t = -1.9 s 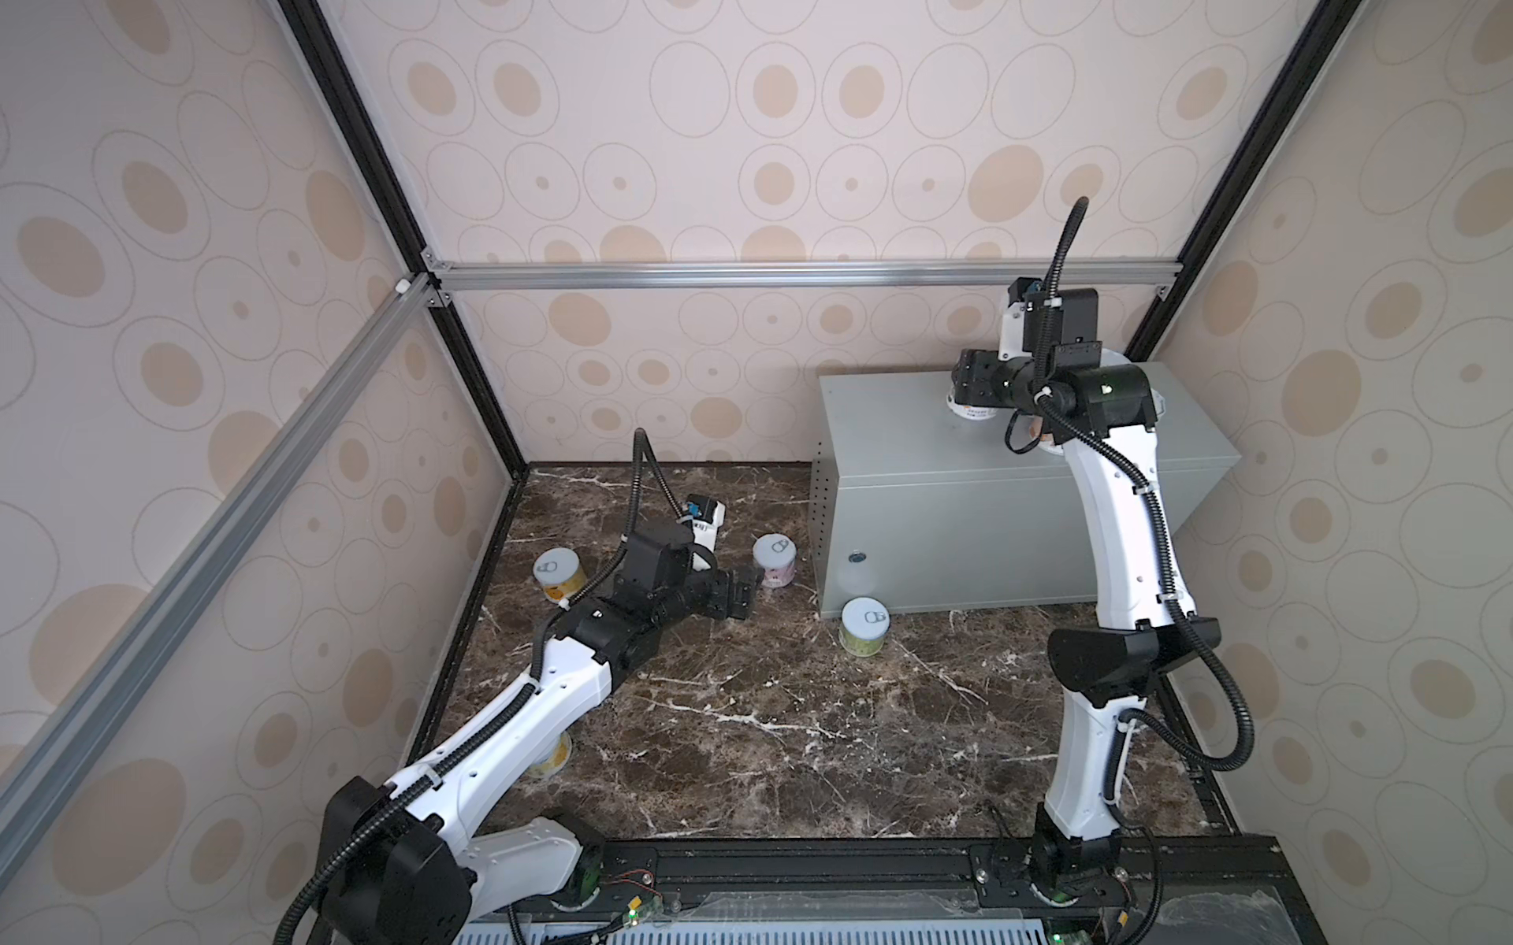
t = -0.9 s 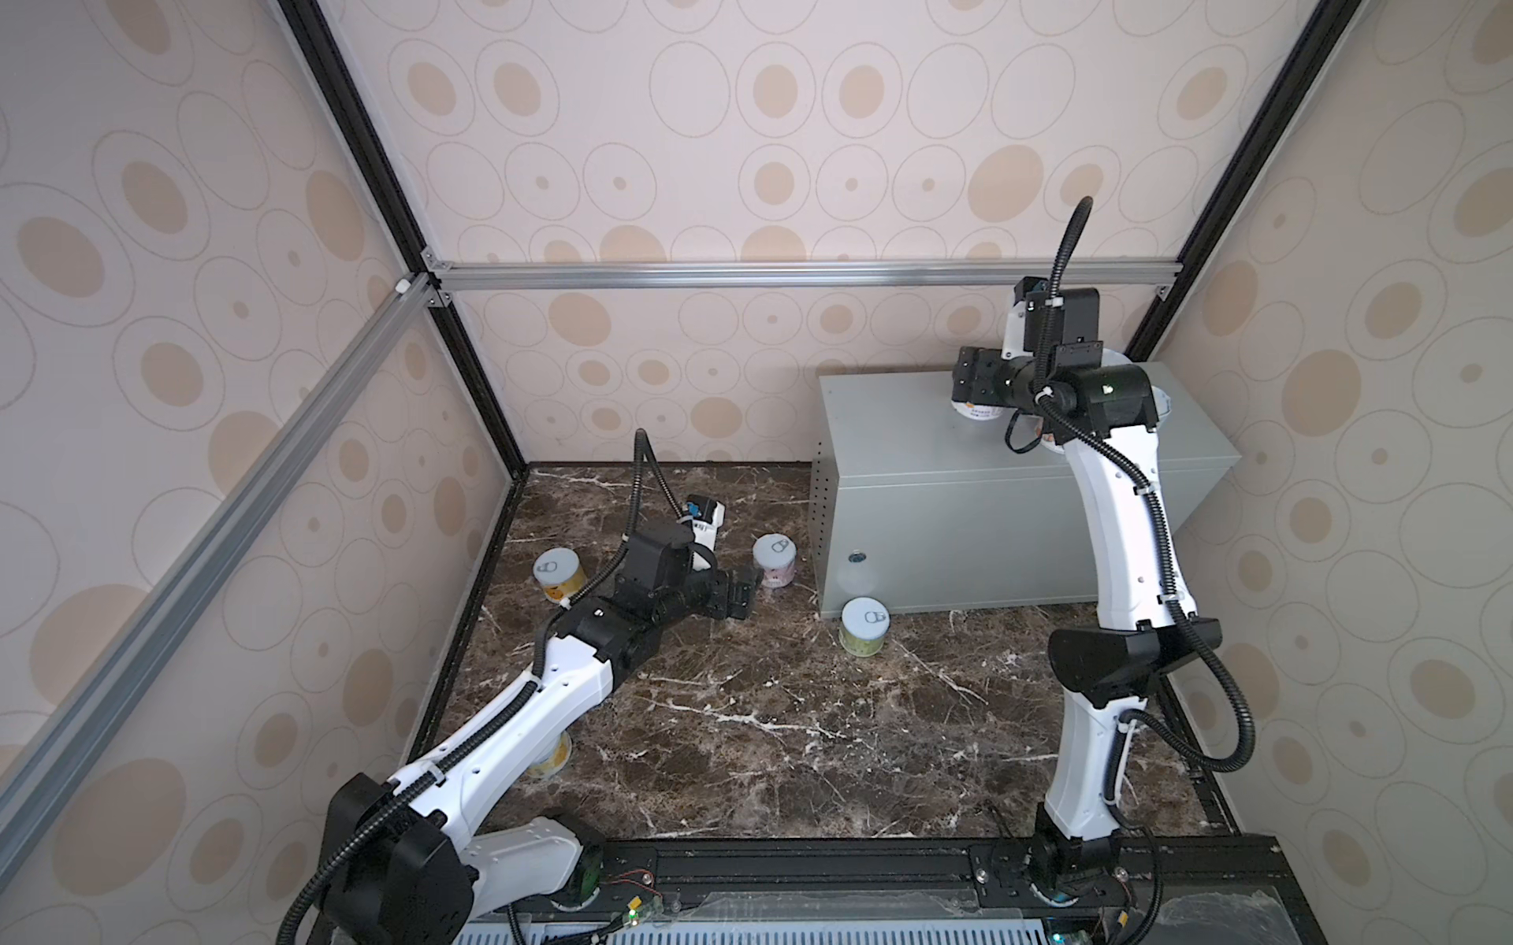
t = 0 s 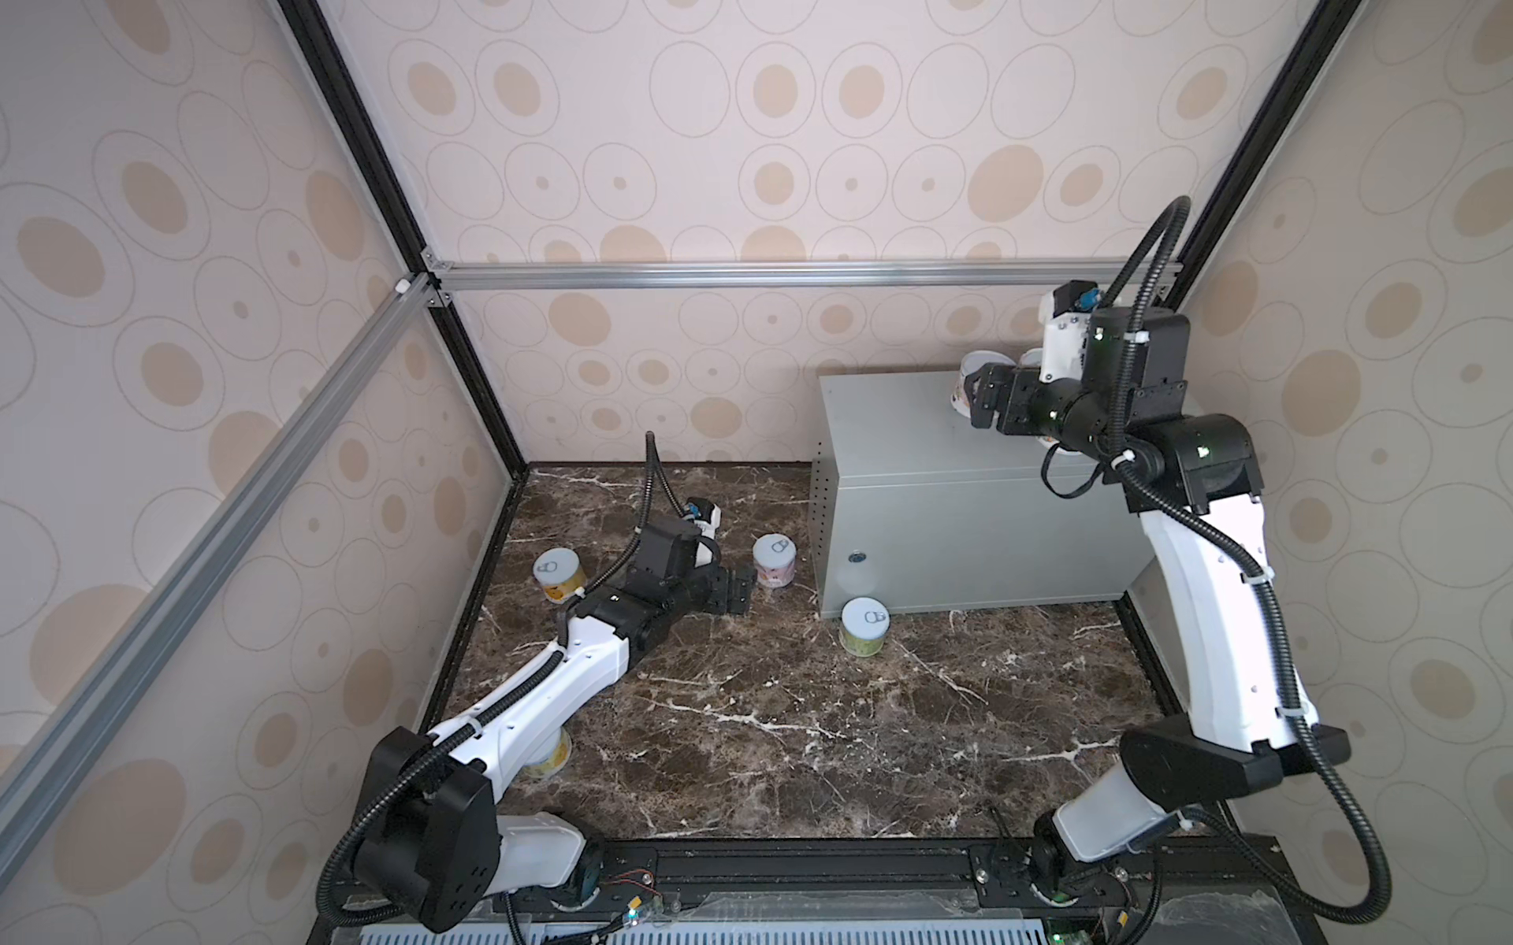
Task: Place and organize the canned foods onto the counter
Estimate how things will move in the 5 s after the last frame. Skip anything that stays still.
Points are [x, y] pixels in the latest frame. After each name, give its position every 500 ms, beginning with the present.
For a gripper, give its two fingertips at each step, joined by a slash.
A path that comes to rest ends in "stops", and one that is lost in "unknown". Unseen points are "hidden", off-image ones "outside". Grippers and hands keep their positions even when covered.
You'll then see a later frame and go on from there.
pink labelled can: [773, 560] [773, 560] [773, 560] [773, 560] [773, 560] [773, 560] [773, 560] [767, 560] [760, 545] [740, 528] [740, 492]
robot's left gripper: [696, 565]/[753, 574] [711, 557]/[767, 566] [732, 549]/[783, 562] [746, 541]/[793, 560] [755, 539]/[797, 558] [758, 540]/[795, 558] [754, 550]/[791, 567] [747, 555]/[781, 571] [739, 534]/[776, 550] [716, 520]/[757, 534] [708, 498]/[753, 513]
robot's right gripper: [967, 382]/[1036, 385] [909, 506]/[972, 495] [911, 576]/[965, 558] [910, 582]/[963, 563] [905, 581]/[959, 563] [903, 581]/[957, 563] [903, 581]/[957, 563] [905, 581]/[958, 563] [904, 582]/[957, 564] [902, 584]/[954, 566] [893, 588]/[943, 571]

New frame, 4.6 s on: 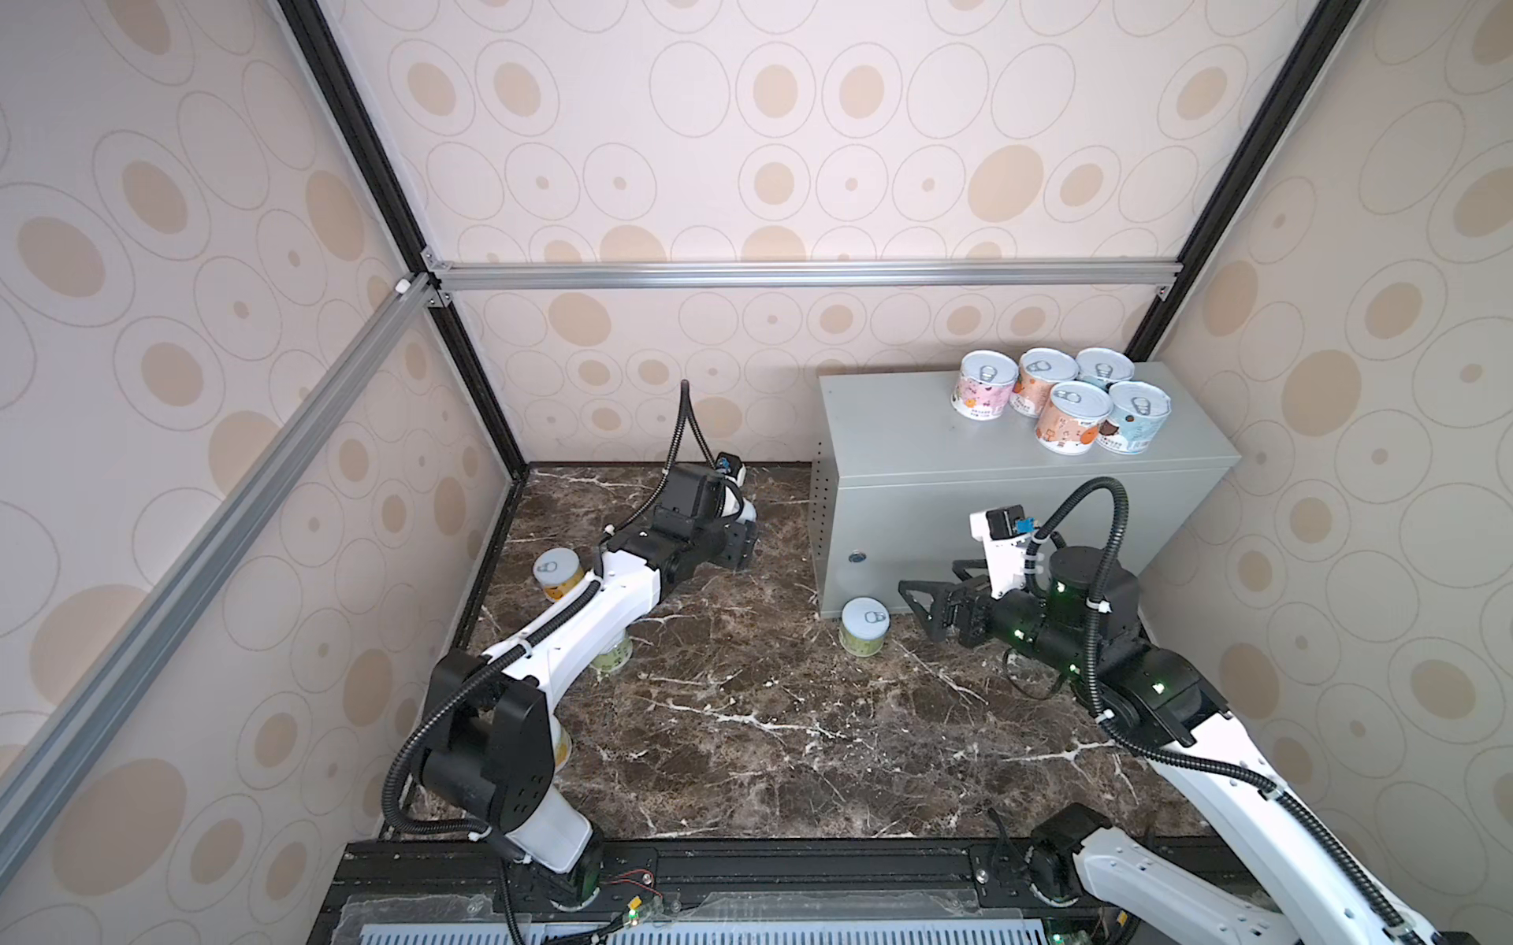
pink labelled can: [735, 524] [742, 484] [748, 443] [793, 420] [834, 420] [859, 421] [868, 422] stops
robot's left gripper: [711, 520]/[753, 534] [708, 486]/[753, 501] [719, 441]/[766, 456] [770, 415]/[817, 433] [819, 416]/[865, 437] [837, 415]/[883, 437] [853, 415]/[903, 440] [853, 411]/[912, 441] [831, 390]/[897, 422] [752, 457]/[820, 488] [714, 535]/[777, 561]
robot's right gripper: [901, 584]/[952, 567] [891, 588]/[941, 571] [883, 593]/[932, 576] [878, 595]/[926, 579] [874, 597]/[922, 581] [872, 598]/[920, 582] [871, 598]/[919, 583] [873, 599]/[921, 583] [889, 588]/[941, 572] [904, 547]/[963, 532] [885, 470]/[949, 461]

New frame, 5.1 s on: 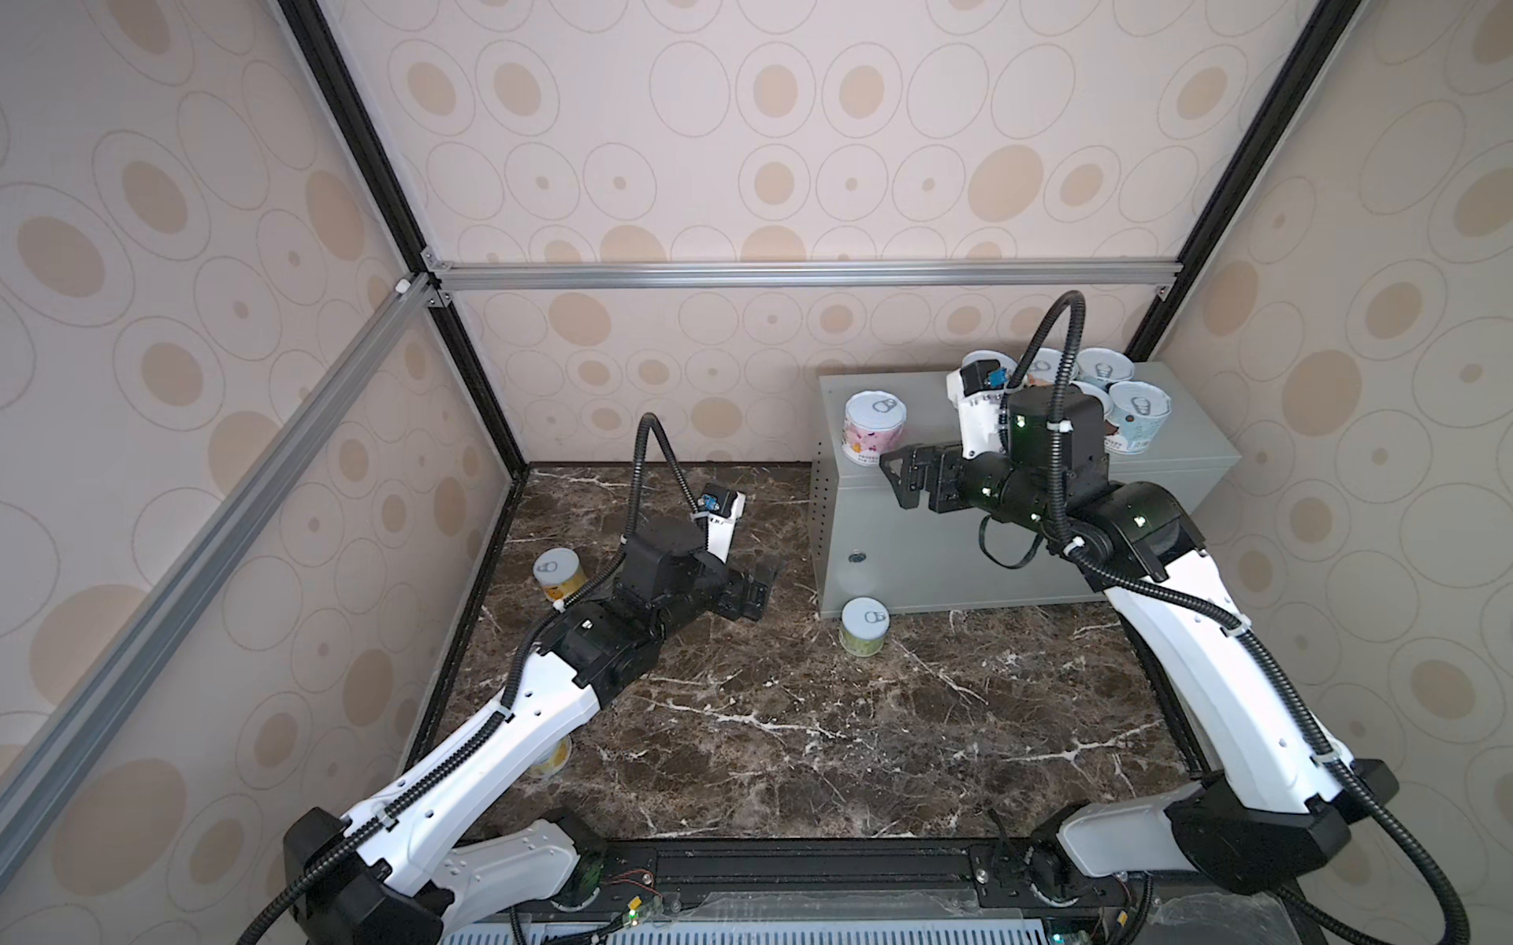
pink labelled can: [875, 428] [875, 428] [875, 428] [875, 428] [910, 423] [959, 422] [1017, 425] stops
robot's left gripper: [715, 538]/[778, 564] [713, 546]/[776, 571] [715, 546]/[777, 571] [717, 547]/[778, 573] [718, 547]/[779, 573] [721, 549]/[781, 575] [723, 550]/[784, 577] [724, 552]/[784, 578] [725, 553]/[785, 579] [721, 552]/[781, 576] [676, 546]/[744, 556]
robot's right gripper: [882, 460]/[947, 452] [848, 421]/[918, 409] [833, 423]/[901, 409] [841, 422]/[894, 410] [869, 415]/[922, 405] [946, 412]/[1003, 408] [989, 411]/[1048, 410] [988, 408]/[1045, 410] [981, 405]/[1043, 408] [982, 395]/[1058, 400] [970, 411]/[1047, 406]

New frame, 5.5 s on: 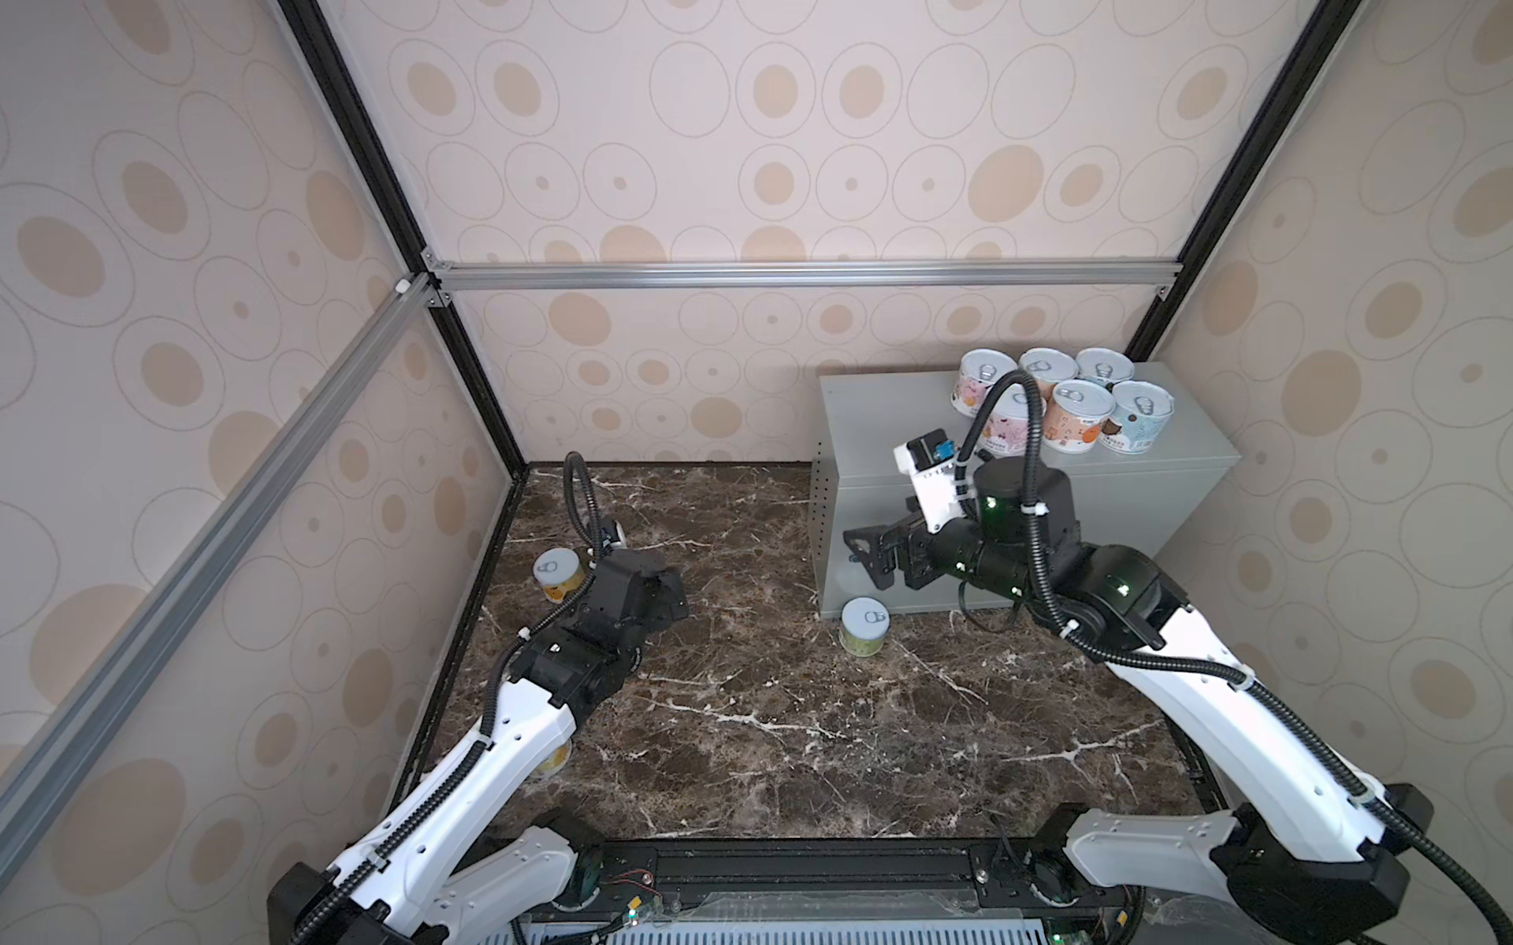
robot's left gripper: [600, 592]/[668, 575] [570, 657]/[632, 626] [572, 658]/[632, 626] [575, 670]/[631, 642] [580, 656]/[634, 628] [582, 656]/[630, 630] [587, 653]/[628, 631] [592, 622]/[636, 606] [598, 554]/[647, 546] [631, 465]/[683, 467] [704, 412]/[755, 421]
robot's right gripper: [846, 535]/[907, 505] [798, 669]/[844, 633] [788, 685]/[831, 651] stops

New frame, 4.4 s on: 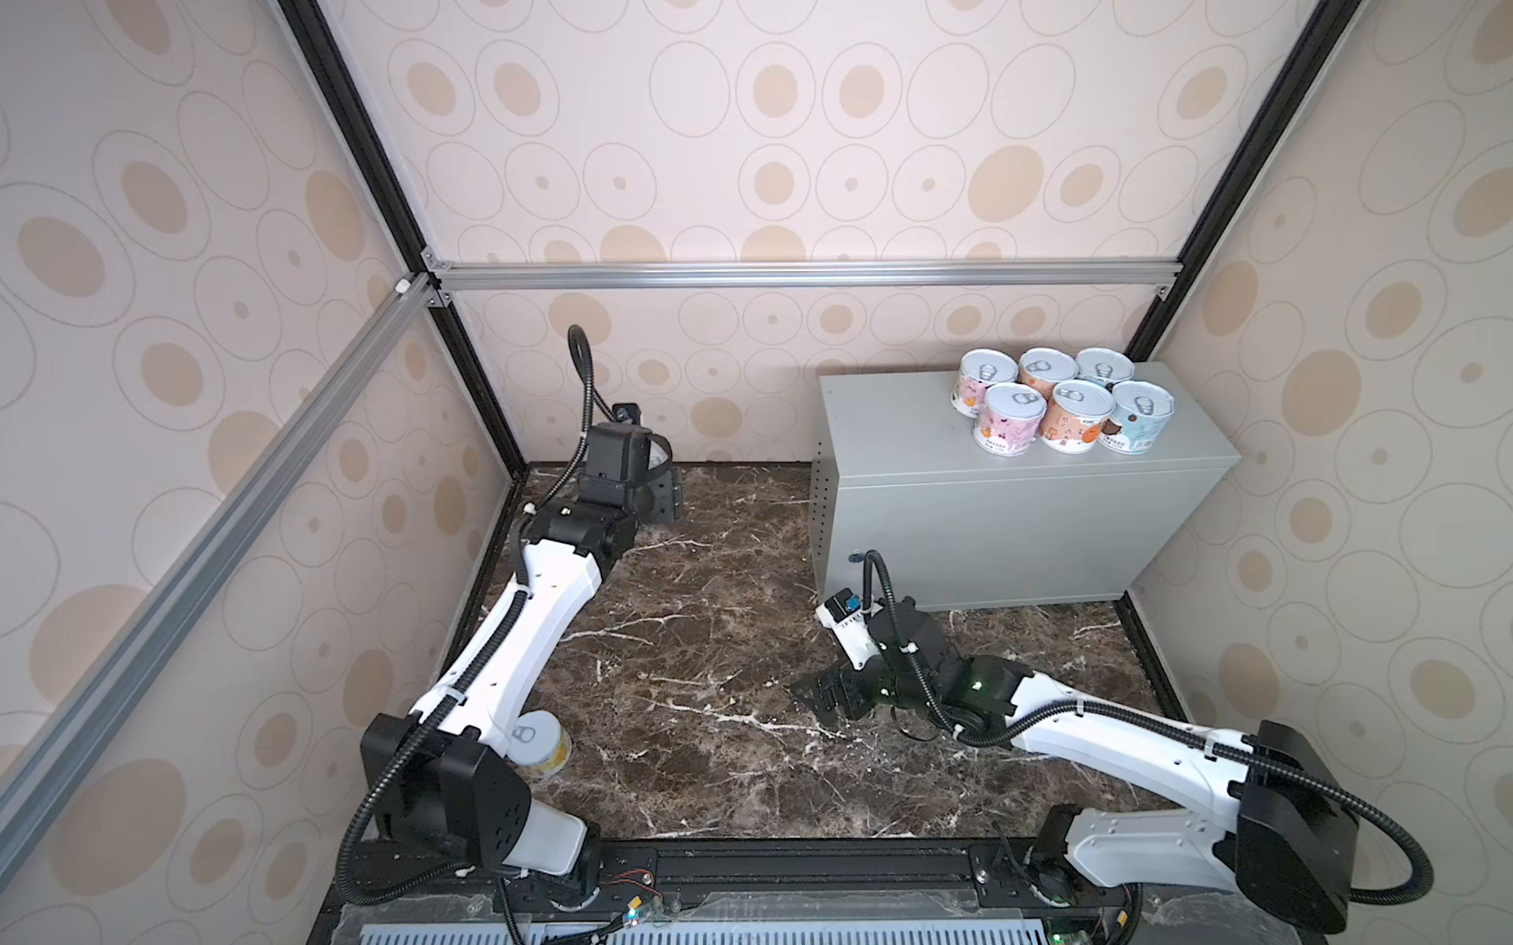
green labelled can: hidden hidden [795, 404] [842, 412] [865, 416] [875, 419] stops
robot's left gripper: [622, 482]/[673, 482] [683, 421]/[735, 428] [774, 397]/[825, 410] [823, 410]/[873, 427] [850, 413]/[899, 433] [856, 412]/[907, 434] [849, 396]/[914, 423] [756, 400]/[833, 425] [663, 504]/[736, 516] [652, 542]/[722, 554] [661, 555]/[728, 569]
robot's right gripper: [792, 688]/[837, 656] [792, 692]/[836, 659] [791, 693]/[836, 660] [790, 696]/[834, 663] [791, 696]/[835, 663] [793, 696]/[837, 662] [818, 663]/[865, 630] [840, 640]/[893, 607] [847, 532]/[917, 507] [853, 424]/[936, 410] [846, 412]/[924, 403]

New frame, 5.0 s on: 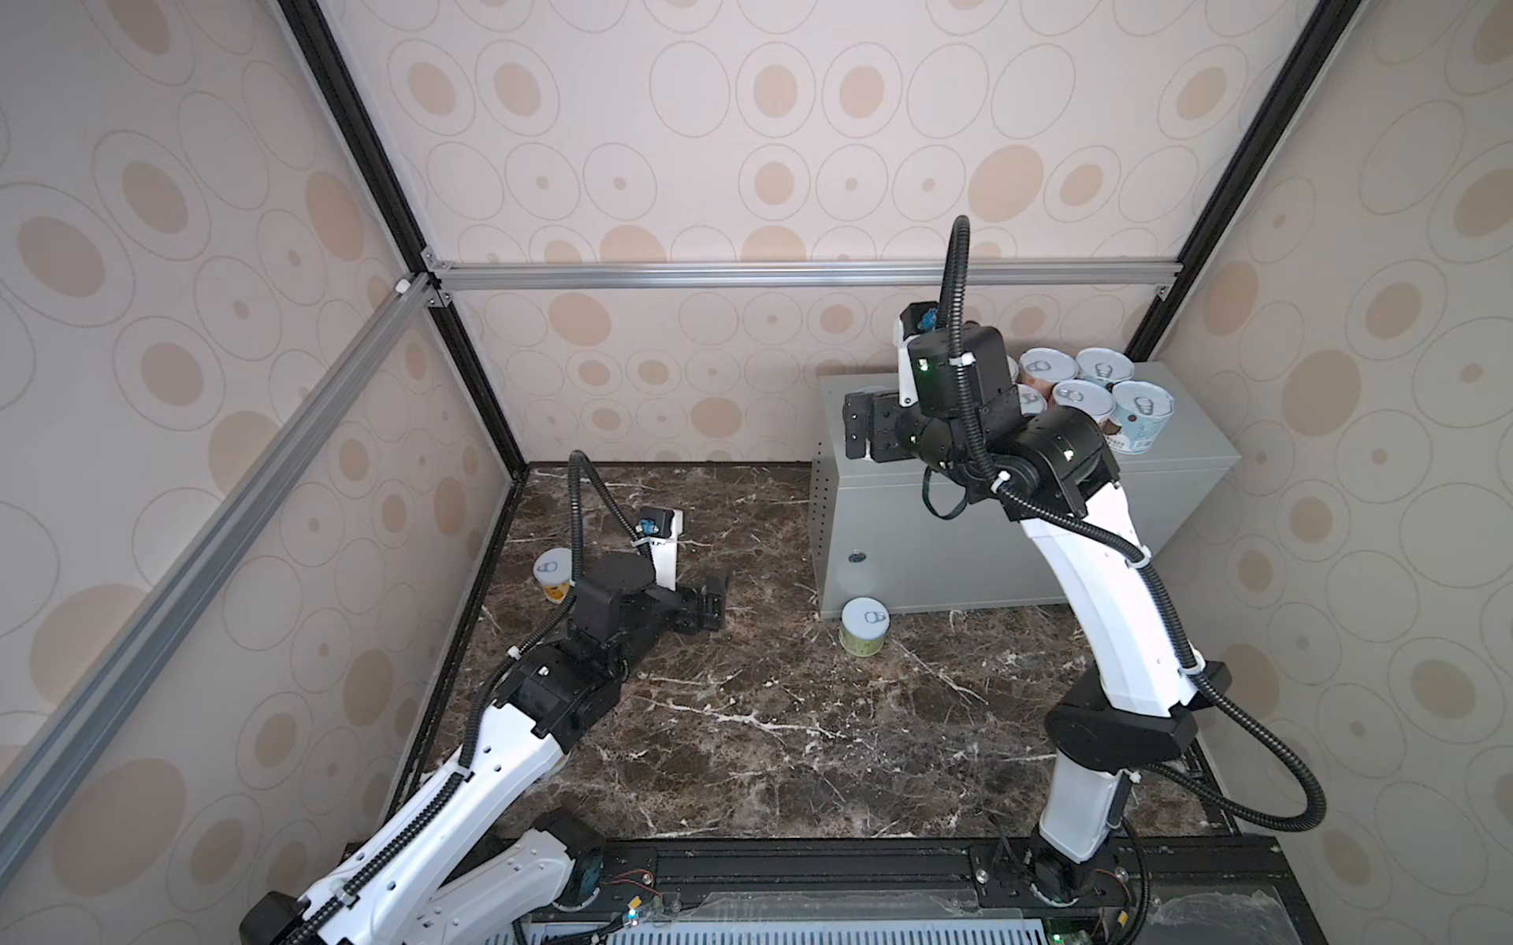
green labelled can: [877, 421] [877, 421] [885, 417] [895, 411] [913, 401] [925, 394] stops
robot's right gripper: [846, 412]/[924, 403] [837, 414]/[910, 408] [850, 414]/[905, 408] [875, 405]/[928, 401] [898, 390]/[951, 390] [907, 381]/[958, 382] [909, 381]/[960, 382] [904, 384]/[966, 384] [903, 375]/[968, 376] [927, 371]/[1001, 365] [918, 482]/[989, 463]

